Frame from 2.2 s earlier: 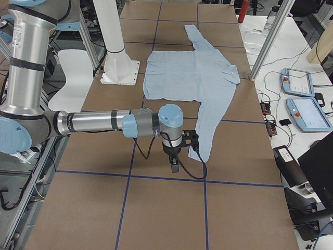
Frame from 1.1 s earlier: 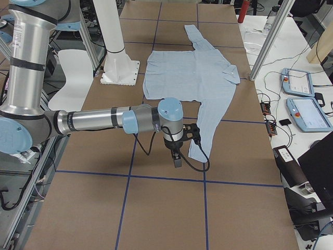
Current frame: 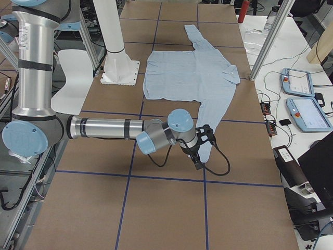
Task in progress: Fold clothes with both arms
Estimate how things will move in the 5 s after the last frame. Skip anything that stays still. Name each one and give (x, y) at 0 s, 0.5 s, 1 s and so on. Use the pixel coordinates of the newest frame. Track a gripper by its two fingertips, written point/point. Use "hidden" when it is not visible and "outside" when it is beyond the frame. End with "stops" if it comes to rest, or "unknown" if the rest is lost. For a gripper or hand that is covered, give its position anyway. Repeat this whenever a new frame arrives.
light blue shirt: (196, 83) (196, 83) (196, 83) (196, 83) (196, 83) (196, 83) (195, 83) (195, 82) (194, 80) (194, 78) (193, 76)
robot's right gripper: (192, 149)/(199, 165) (201, 149)/(205, 164) (205, 148)/(210, 161) (205, 154)/(208, 161) (203, 158)/(206, 164) (203, 160)/(205, 164) (205, 159)/(205, 159) (211, 143)/(211, 143) (217, 109)/(217, 109) (217, 76)/(217, 76) (218, 58)/(218, 58)

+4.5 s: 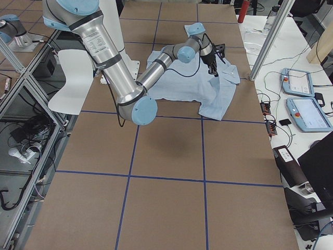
robot's left gripper: outside outside outside outside outside outside outside (200, 1)/(196, 5) (196, 11)/(193, 14) (193, 17)/(190, 21) (189, 23)/(188, 25)
robot's right gripper: (217, 77)/(217, 77) (218, 58)/(218, 58) (218, 50)/(218, 50) (210, 48)/(210, 48) (205, 48)/(205, 48) (208, 39)/(207, 43) (215, 38)/(213, 46) (221, 45)/(221, 54) (226, 62)/(229, 72) (221, 75)/(227, 86) (220, 76)/(225, 88)

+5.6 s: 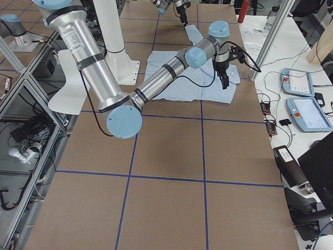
robot's left gripper: (187, 25)/(185, 27) (186, 25)/(184, 28) (185, 26)/(184, 28) (185, 27)/(185, 27) (191, 26)/(191, 26) (204, 30)/(204, 30) (212, 36)/(212, 36) (209, 47)/(209, 47) (206, 60)/(206, 60) (201, 69)/(201, 69) (200, 75)/(198, 76)

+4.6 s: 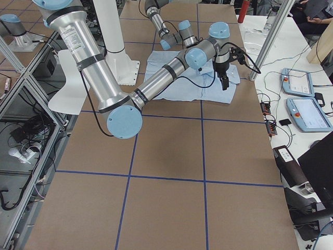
robot's left gripper: (200, 72)/(200, 72) (200, 74)/(197, 77) (201, 71)/(197, 75) (209, 55)/(203, 59) (213, 38)/(206, 42) (212, 35)/(205, 39) (212, 35)/(205, 39) (212, 35)/(205, 39) (212, 35)/(205, 39) (205, 32)/(200, 35) (186, 35)/(182, 36)
robot's right gripper: (220, 77)/(224, 89) (220, 78)/(224, 90) (217, 76)/(221, 87) (215, 70)/(217, 80) (216, 66)/(217, 73) (210, 68)/(212, 74) (208, 74)/(211, 78) (210, 79)/(214, 81) (221, 84)/(227, 87) (211, 80)/(216, 88) (191, 82)/(191, 92)

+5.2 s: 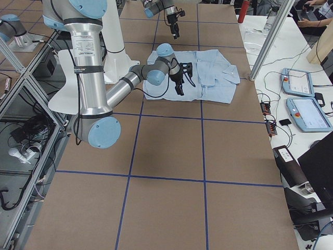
robot's left gripper: (180, 37)/(177, 39) (164, 43)/(163, 46) (158, 47)/(157, 51) (156, 50)/(155, 53) (155, 51)/(154, 53) stops
robot's right gripper: (184, 83)/(184, 94) (173, 89)/(172, 100) (172, 89)/(171, 101) (172, 90)/(171, 101) (172, 90)/(171, 101) (172, 90)/(171, 101) (171, 90)/(171, 101) (171, 90)/(170, 101) (171, 90)/(170, 101) (167, 91)/(165, 102) (158, 93)/(156, 104)

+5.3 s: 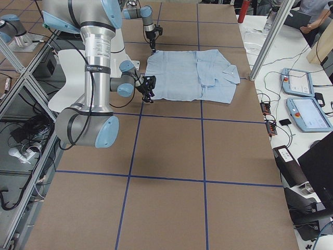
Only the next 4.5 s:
robot's left gripper: (155, 53)/(155, 53) (154, 53)/(154, 53) (154, 53)/(154, 53) (155, 53)/(155, 53) (154, 50)/(154, 50) (146, 30)/(146, 30) (152, 25)/(152, 25) (176, 26)/(176, 26) (189, 27)/(189, 27) (199, 39)/(199, 39)
robot's right gripper: (154, 96)/(153, 103) (150, 97)/(149, 102) (149, 97)/(149, 100) (149, 99)/(149, 99) (148, 91)/(148, 91) (139, 71)/(139, 71) (149, 67)/(149, 67) (172, 65)/(172, 65) (192, 68)/(192, 68) (205, 81)/(205, 81)

